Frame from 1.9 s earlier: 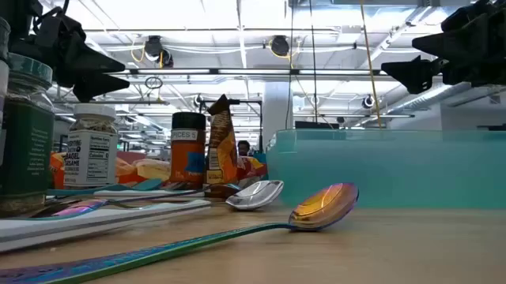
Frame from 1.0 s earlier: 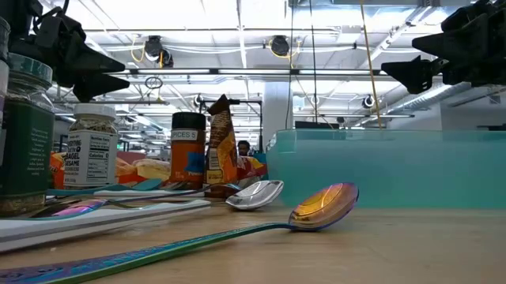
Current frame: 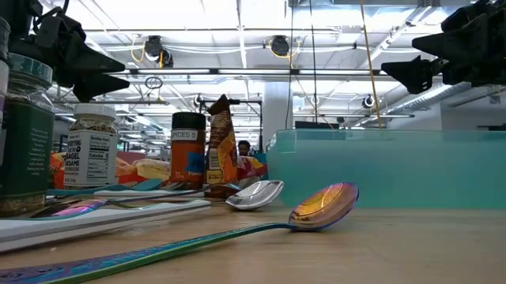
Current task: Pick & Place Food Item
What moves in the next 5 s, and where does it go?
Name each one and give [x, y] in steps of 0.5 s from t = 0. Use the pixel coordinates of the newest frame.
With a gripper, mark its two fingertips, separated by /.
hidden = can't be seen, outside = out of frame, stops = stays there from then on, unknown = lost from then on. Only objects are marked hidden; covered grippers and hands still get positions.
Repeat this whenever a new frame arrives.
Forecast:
robot's left gripper: [131, 85]/[126, 70] [131, 85]/[126, 69] [131, 85]/[126, 70] [131, 85]/[126, 69] [131, 85]/[126, 70] [132, 82]/[129, 68] [132, 49]/[129, 30] [135, 71]/[133, 47] [139, 140]/[144, 130] [151, 162]/[156, 161] [157, 160]/[159, 160]

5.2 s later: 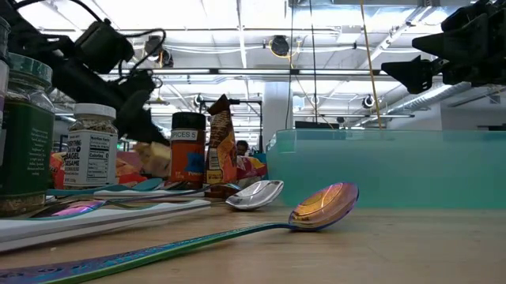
yellow snack bag: [164, 158] [191, 117] [201, 101] [202, 97] [203, 95] [204, 94] [206, 89] [207, 84] [207, 85] [206, 88] [260, 108]
robot's left gripper: [172, 143]/[172, 143] [190, 104]/[191, 103] [198, 89]/[198, 89] [198, 84]/[199, 84] [199, 85]/[199, 85] [199, 83]/[199, 83] [202, 72]/[202, 72] [202, 71]/[202, 71] [202, 72]/[202, 72] [200, 74]/[201, 74] [191, 75]/[200, 75]
robot's right gripper: [411, 66]/[383, 86] [411, 66]/[383, 86] [411, 66]/[383, 85] [414, 19]/[385, 50] [409, 3]/[389, 37] [343, 41]/[349, 64] [273, 49]/[282, 72] [235, 70]/[245, 95] [229, 75]/[236, 88] [233, 83]/[234, 84] [273, 90]/[273, 91]

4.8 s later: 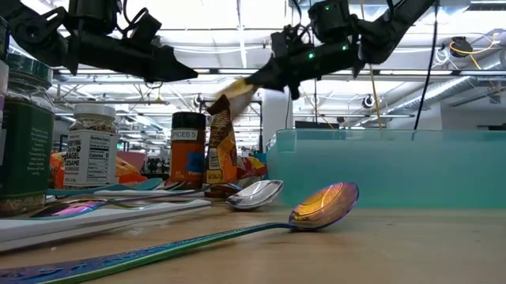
yellow snack bag: [233, 99] [301, 121] hidden hidden hidden hidden hidden hidden hidden hidden hidden
red and yellow snack bag: [239, 170] [239, 170] [239, 170] [239, 170] [239, 170] [239, 170] [239, 170] [237, 168] [226, 127] [231, 112] [241, 106]
robot's left gripper: [192, 75]/[199, 75] [191, 78]/[200, 78] [191, 78]/[200, 78] [191, 79]/[200, 78] [200, 98]/[204, 89] [211, 148]/[210, 142] [213, 173]/[210, 168] [213, 169]/[213, 169] [209, 120]/[208, 120] [224, 83]/[223, 84] [246, 84]/[246, 85]
robot's right gripper: [250, 82]/[250, 82] [310, 102]/[310, 102] [348, 140]/[348, 140] [336, 135]/[345, 134] [325, 63]/[330, 78] [323, 58]/[328, 71] [323, 58]/[328, 71] [323, 59]/[328, 71] [323, 58]/[328, 71] [306, 60]/[311, 81] [268, 76]/[273, 99]

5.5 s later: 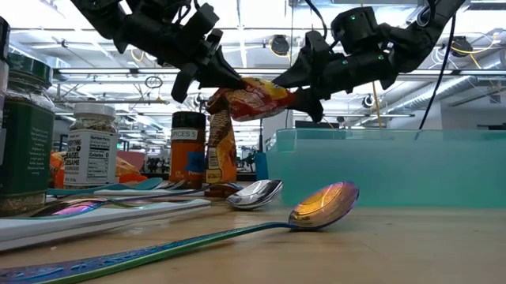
red and yellow snack bag: [250, 99] [249, 99] [244, 85] [242, 121] [241, 157] [239, 166] [237, 149] [240, 113] [240, 115] [240, 114] [265, 109]
robot's left gripper: [246, 85]/[246, 85] [246, 83]/[246, 84] [239, 72]/[240, 74] [234, 75]/[240, 81] [246, 144]/[248, 147] [243, 151]/[244, 154] [244, 131]/[245, 131] [242, 94]/[242, 94] [242, 95]/[242, 95] [245, 90]/[246, 90] [243, 72]/[248, 73]
robot's right gripper: [269, 88]/[271, 103] [271, 96]/[271, 96] [277, 83]/[277, 83] [279, 81]/[279, 81] [279, 77]/[279, 80] [279, 77]/[279, 80] [279, 76]/[279, 81] [273, 70]/[276, 88] [254, 85]/[260, 97] [258, 95]/[260, 98] [265, 90]/[265, 90]

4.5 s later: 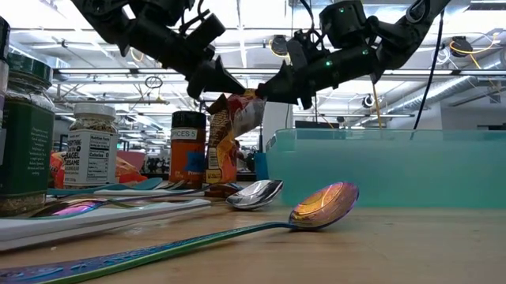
red and yellow snack bag: [240, 114] [265, 109] [300, 114] hidden hidden hidden hidden hidden hidden hidden hidden
orange snack bag: [95, 170] [95, 170] [95, 170] [95, 170] [95, 170] [95, 170] [95, 170] [95, 170] [96, 169] [128, 149] [181, 117]
robot's left gripper: [245, 90]/[246, 90] [243, 72]/[248, 73] [239, 75]/[246, 77] [239, 77]/[245, 78] [238, 80]/[243, 82] [234, 77]/[241, 76] [172, 114]/[177, 112] [104, 149]/[118, 148] [98, 157]/[106, 158] [123, 142]/[123, 142] [212, 72]/[212, 72]
robot's right gripper: [258, 95]/[260, 98] [265, 90]/[265, 90] [305, 93]/[305, 93] [325, 138]/[325, 138] [331, 148]/[331, 147] [327, 125]/[333, 125] [315, 86]/[320, 94] [313, 86]/[317, 94] stops

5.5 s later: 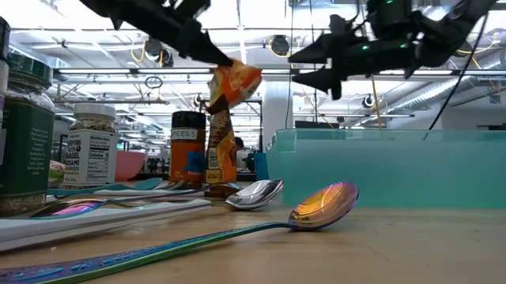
orange snack bag: [234, 84] [239, 103] [236, 103] [236, 99] [269, 106] [292, 125] [304, 147] hidden hidden hidden hidden
robot's left gripper: [234, 66]/[234, 66] [240, 82]/[240, 82] [241, 81]/[241, 81] [241, 79]/[241, 79] [229, 78]/[234, 81] [228, 79]/[234, 82] [228, 79]/[234, 83] [228, 80]/[233, 83] [226, 83]/[232, 86] [157, 95]/[159, 90] [45, 149]/[42, 146]
robot's right gripper: [287, 62]/[291, 79] [254, 79]/[259, 98] [254, 94]/[258, 105] [255, 97]/[255, 97] [276, 75]/[276, 75] [301, 102]/[301, 102] [303, 135]/[303, 135] [322, 148]/[322, 148] [313, 135]/[322, 137] [315, 72]/[321, 81] [315, 54]/[316, 64]

